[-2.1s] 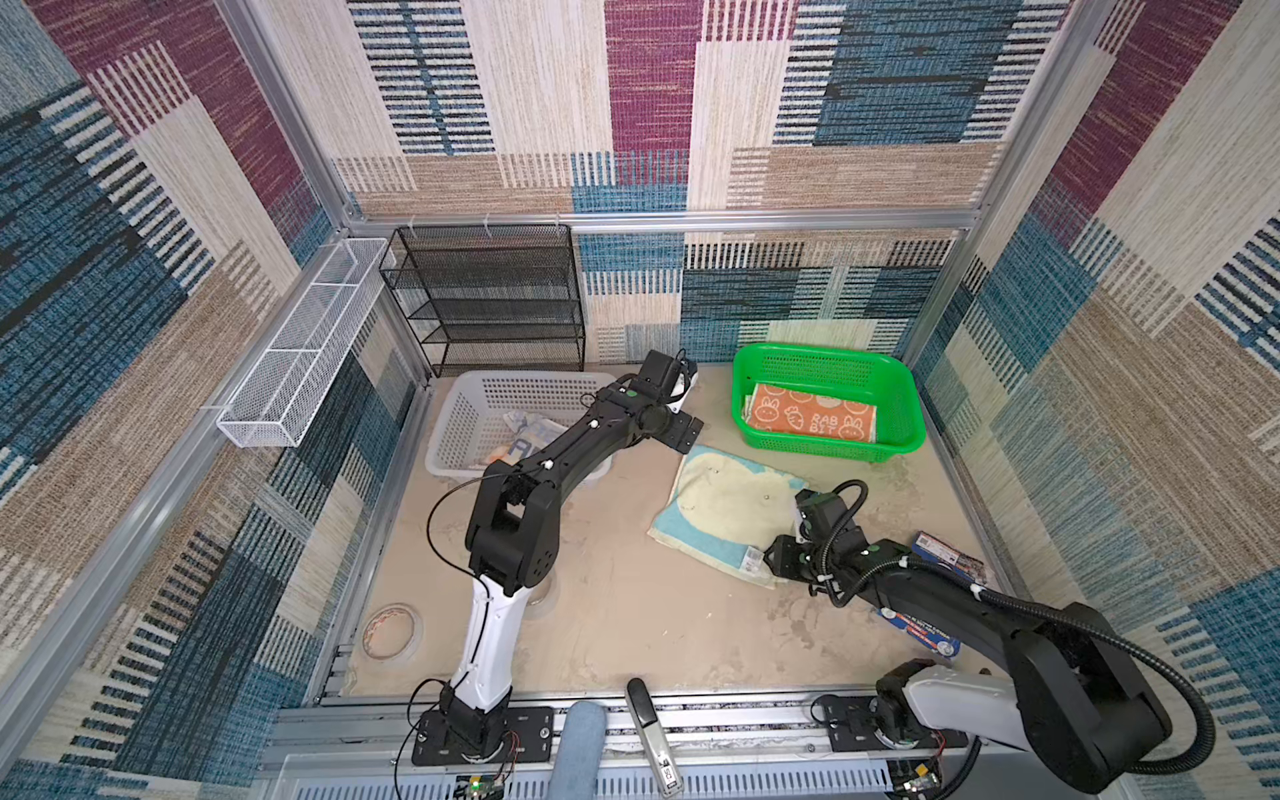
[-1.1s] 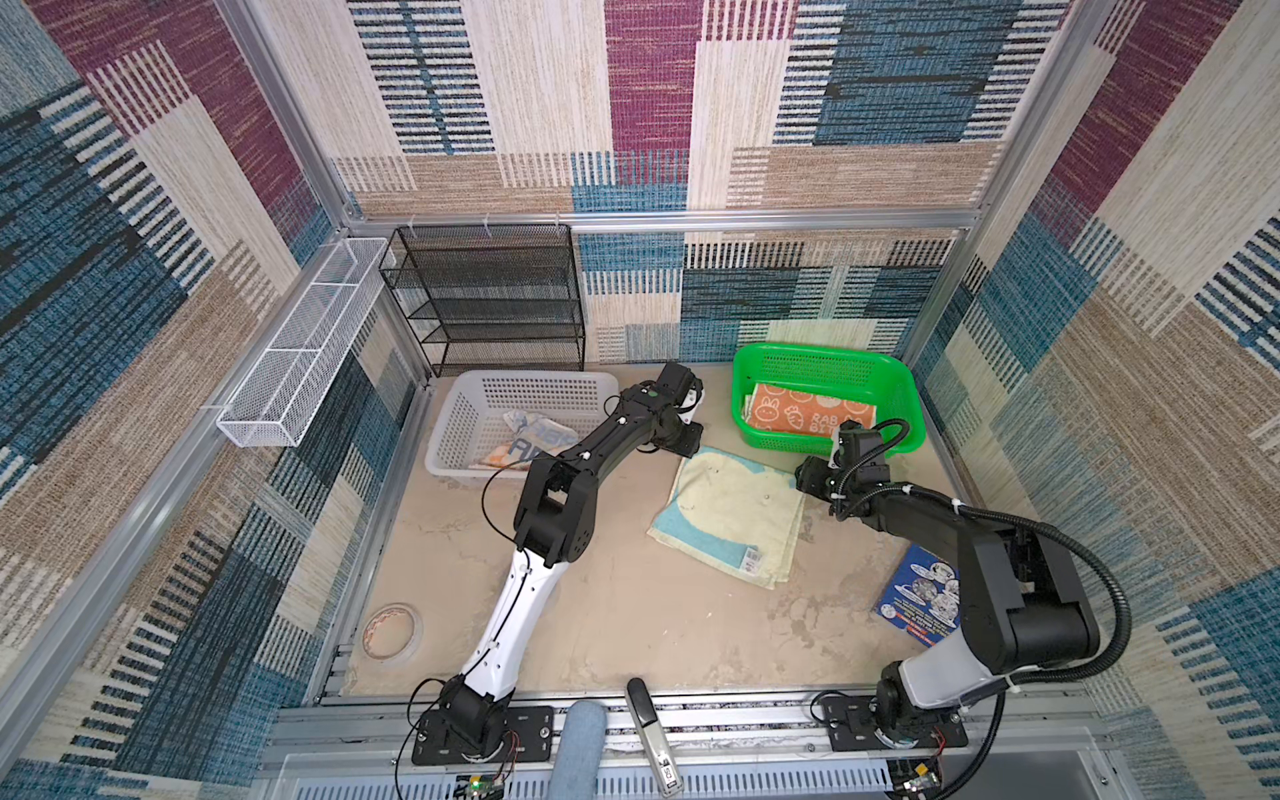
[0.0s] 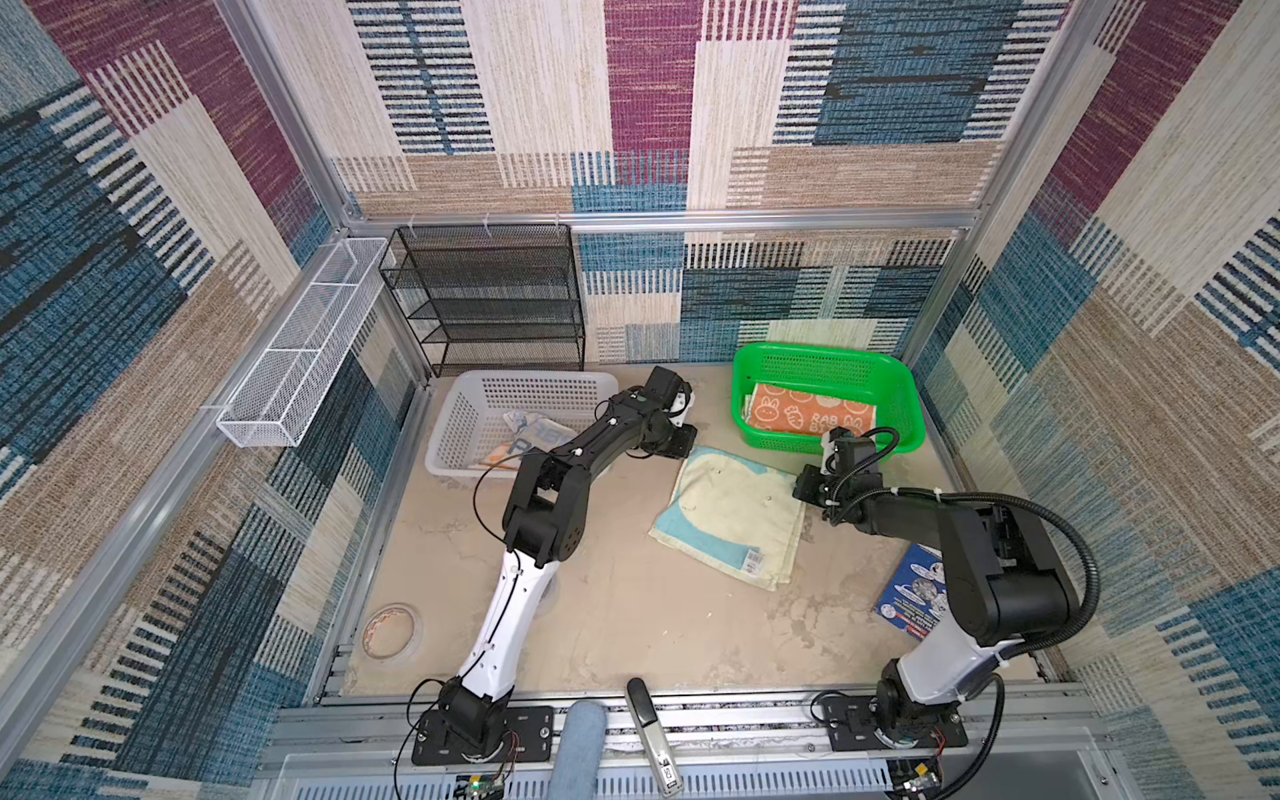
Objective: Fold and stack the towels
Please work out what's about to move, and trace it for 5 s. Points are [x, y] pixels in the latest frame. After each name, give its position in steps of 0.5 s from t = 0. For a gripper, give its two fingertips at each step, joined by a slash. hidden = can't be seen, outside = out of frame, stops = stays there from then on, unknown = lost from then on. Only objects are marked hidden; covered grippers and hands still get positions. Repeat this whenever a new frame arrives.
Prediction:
teal and pale yellow towel: [730, 514] [730, 514] [730, 515] [725, 509] [710, 490] [700, 496] [698, 520] [696, 530] stops
robot's left gripper: [688, 451]/[688, 451] [679, 427]/[700, 429] [692, 453]/[706, 453] [696, 453]/[697, 453] [673, 426]/[675, 426] [662, 435]/[663, 435] [652, 485]/[653, 485] [642, 491]/[654, 493] [644, 471]/[663, 476] [662, 497]/[677, 502] [660, 521]/[673, 525]
robot's right gripper: [799, 480]/[800, 480] [796, 479]/[798, 480] [793, 482]/[794, 482] [793, 485]/[794, 485] [783, 461]/[785, 462] [764, 485]/[765, 485] [755, 540]/[756, 540] [738, 573]/[750, 573] [744, 550]/[765, 551] [745, 557]/[771, 563] [728, 539]/[748, 544]

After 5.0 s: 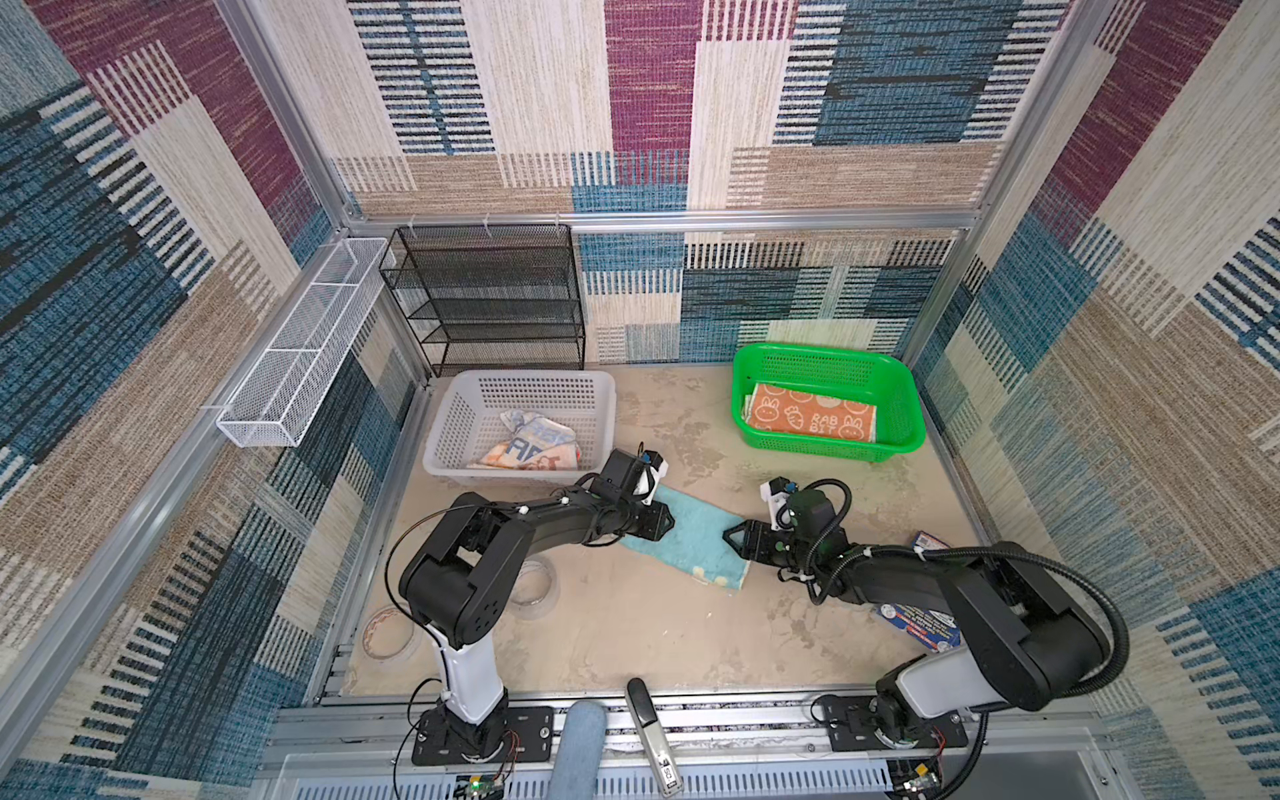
teal and pale yellow towel: [690, 536] [685, 509] [691, 454] [728, 404] [783, 397] [805, 409] stops
robot's left gripper: [660, 521]/[674, 525] [656, 509]/[681, 515] [647, 488]/[674, 497] [641, 492]/[667, 500] [638, 491]/[664, 499] [635, 490]/[663, 499] [600, 460]/[648, 470] [532, 432]/[581, 430] [512, 447]/[554, 446] [533, 453]/[539, 453] [545, 434]/[549, 434]
robot's right gripper: [725, 538]/[745, 543] [717, 506]/[719, 506] [702, 424]/[704, 423] [757, 374]/[759, 374] [830, 386]/[832, 386] [838, 402]/[870, 405] [836, 396]/[884, 401] [764, 429]/[805, 421] [729, 459]/[766, 449] [723, 472]/[761, 462] [724, 471]/[762, 462]

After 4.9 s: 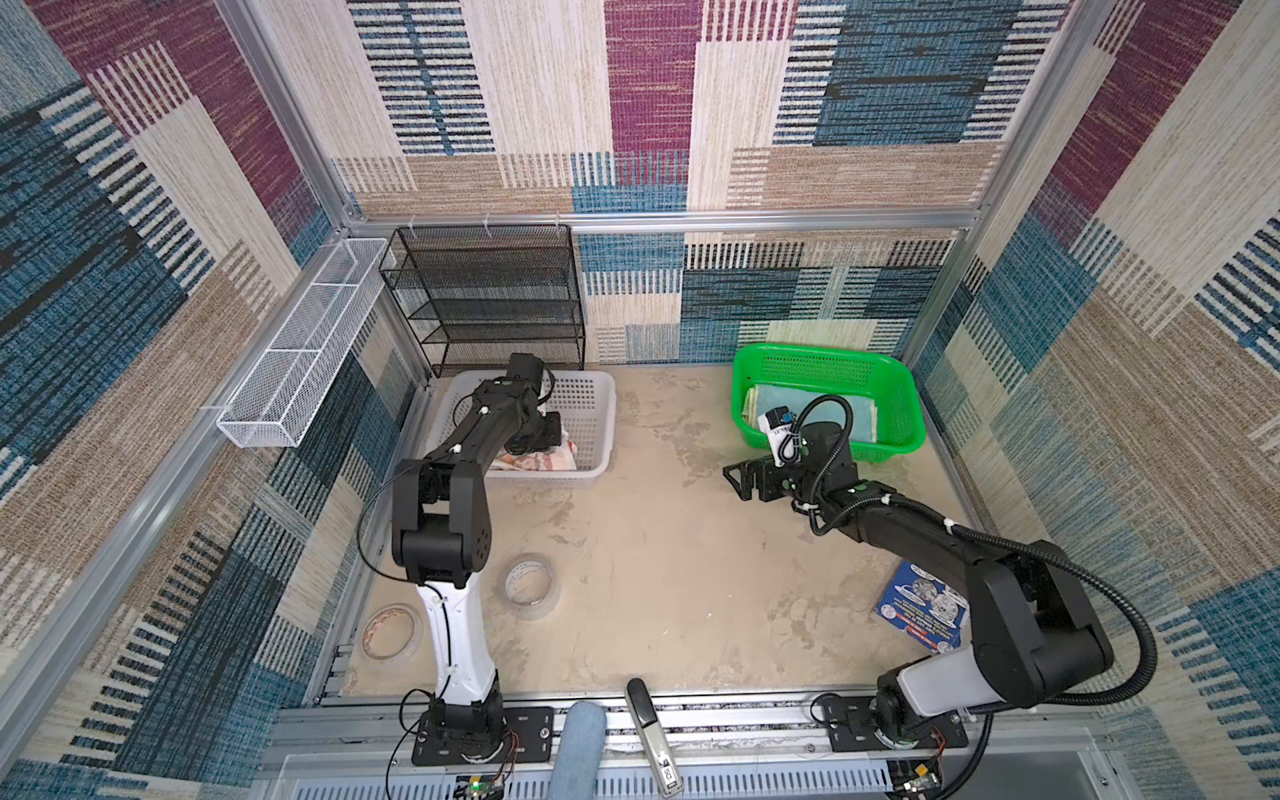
striped RABBIT towel: [532, 442] [556, 424] [624, 426] [686, 498] [683, 521] [682, 532] stops
robot's left gripper: [542, 446]/[546, 445] [568, 421]/[572, 421] [633, 423]/[637, 424] [695, 493]/[699, 496] [689, 521]/[697, 528] [680, 508]/[698, 524] [666, 517]/[685, 535] [677, 558]/[693, 578] [672, 584]/[687, 604] [666, 599]/[676, 613] [670, 600]/[671, 602]
robot's right gripper: [724, 470]/[762, 461] [729, 466]/[769, 459] [739, 467]/[782, 465] [755, 471]/[800, 469] [764, 475]/[812, 473] [761, 479]/[809, 478] stops

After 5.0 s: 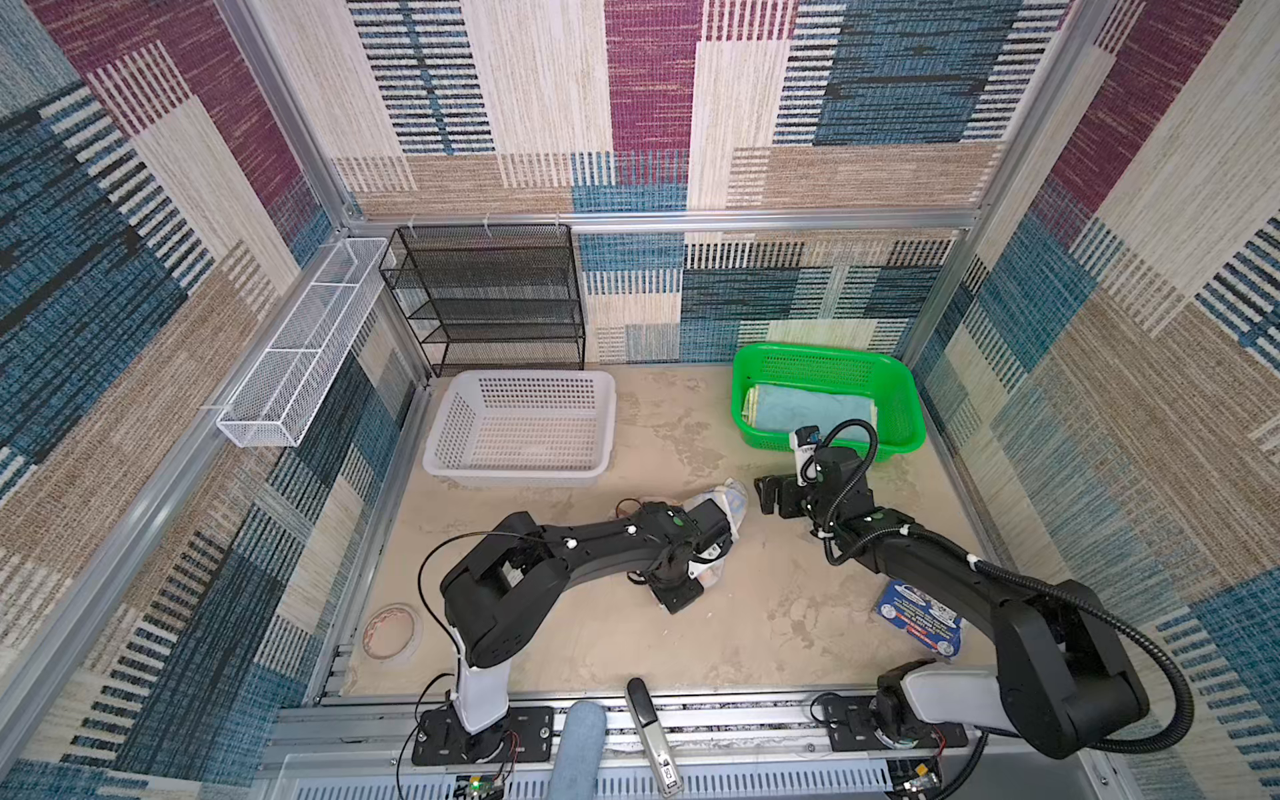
striped RABBIT towel: [686, 534] [695, 515] [703, 507] [699, 503] [698, 502] [703, 483] [712, 454] [720, 458] [728, 504] [705, 509] [702, 517]
robot's left gripper: [670, 600]/[671, 602] [689, 542]/[690, 544] [692, 503]/[693, 505] [681, 486]/[683, 487] [669, 485]/[671, 486] [658, 476]/[659, 477] [663, 392]/[664, 394] [644, 398]/[646, 399] [641, 416]/[643, 417] [656, 399]/[657, 400] [655, 426]/[657, 427]
robot's right gripper: [756, 482]/[802, 477] [756, 484]/[802, 479] [750, 482]/[793, 472] [739, 492]/[777, 472] [743, 517]/[769, 505] [751, 478]/[753, 477] [791, 383]/[792, 382] [822, 381]/[824, 380] [831, 396]/[832, 394] [794, 400]/[796, 399] [775, 440]/[776, 439]

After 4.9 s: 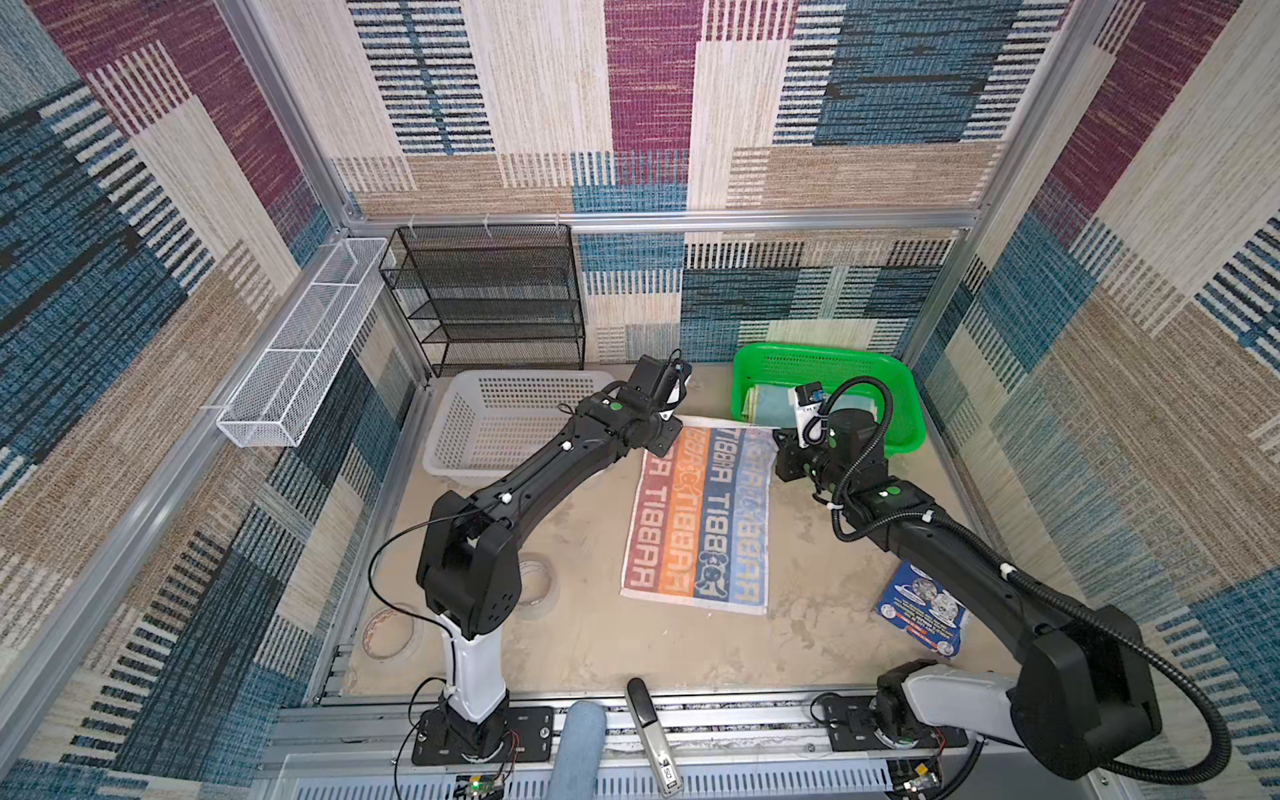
striped RABBIT towel: [702, 514] [700, 529] [700, 540] [700, 545] [700, 548] [700, 550] [700, 550] [700, 550] [699, 549] [699, 546] [704, 532]
robot's left gripper: [655, 423]/[657, 423] [649, 451]/[650, 452] [648, 499]/[649, 500] [648, 536]/[650, 537] [646, 556]/[656, 562] [631, 541]/[651, 553] [628, 493]/[673, 513] [633, 464]/[668, 475] [641, 480]/[663, 487] [652, 488]/[653, 488] [656, 470]/[658, 471]
robot's right gripper: [776, 432]/[778, 431] [772, 466]/[773, 466] [769, 519]/[770, 518] [765, 560]/[766, 560] [762, 589]/[764, 589] [749, 573]/[769, 574] [760, 518]/[789, 526] [757, 499]/[786, 505] [758, 496]/[782, 502] [762, 503]/[763, 503] [769, 476]/[770, 477]

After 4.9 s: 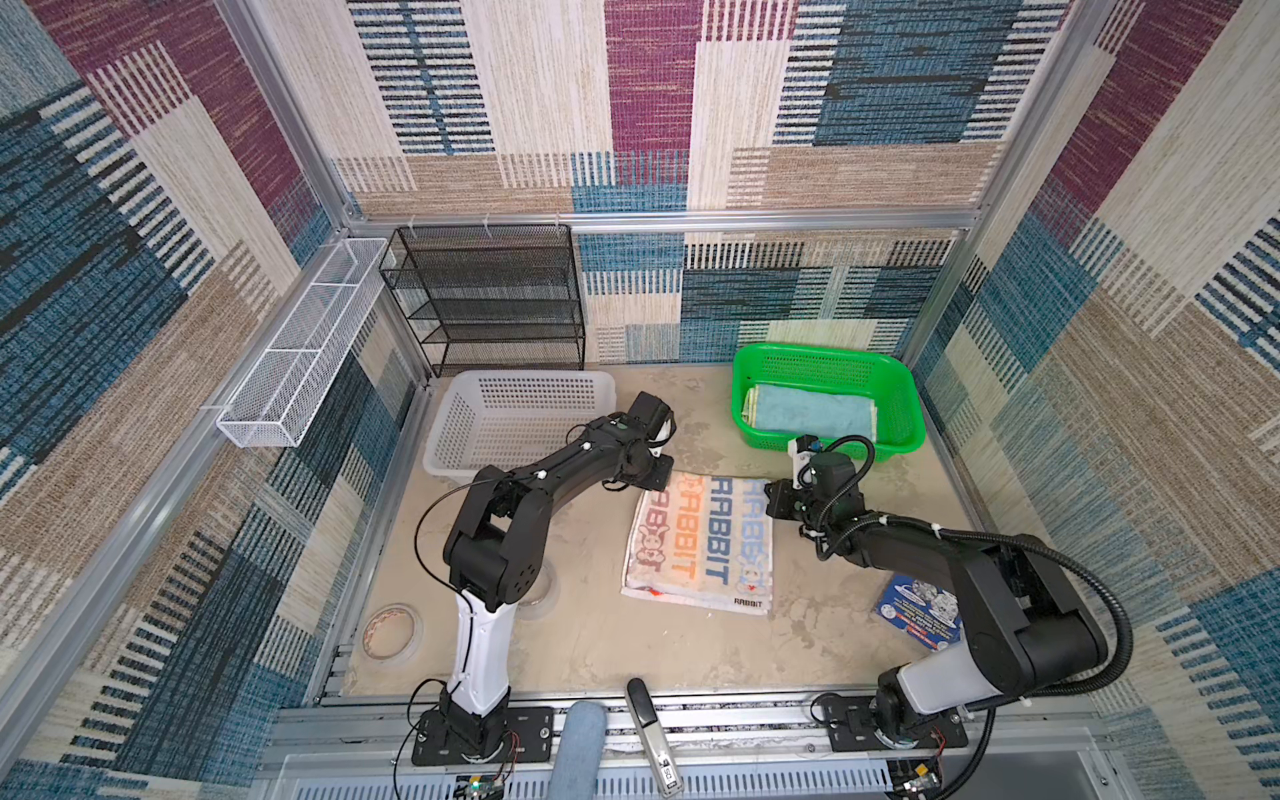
striped RABBIT towel: [702, 542] [712, 494] [711, 511] [712, 524] [712, 527] [712, 531] [710, 525] [706, 508] [692, 432] [741, 382] [781, 393]
robot's left gripper: [654, 479]/[655, 480] [664, 442]/[665, 442] [655, 474]/[657, 474] [654, 514]/[657, 515] [637, 516]/[656, 523] [646, 508]/[666, 515] [655, 537]/[673, 543] [649, 532]/[673, 540] [644, 524]/[670, 535] stops
robot's right gripper: [766, 488]/[767, 488] [777, 451]/[777, 451] [783, 478]/[784, 478] [777, 537]/[778, 537] [777, 518]/[793, 522] [768, 523]/[789, 530] [742, 523]/[759, 527] [726, 496]/[728, 496] [714, 417]/[717, 417] [753, 365]/[756, 365] [822, 390]/[825, 390]

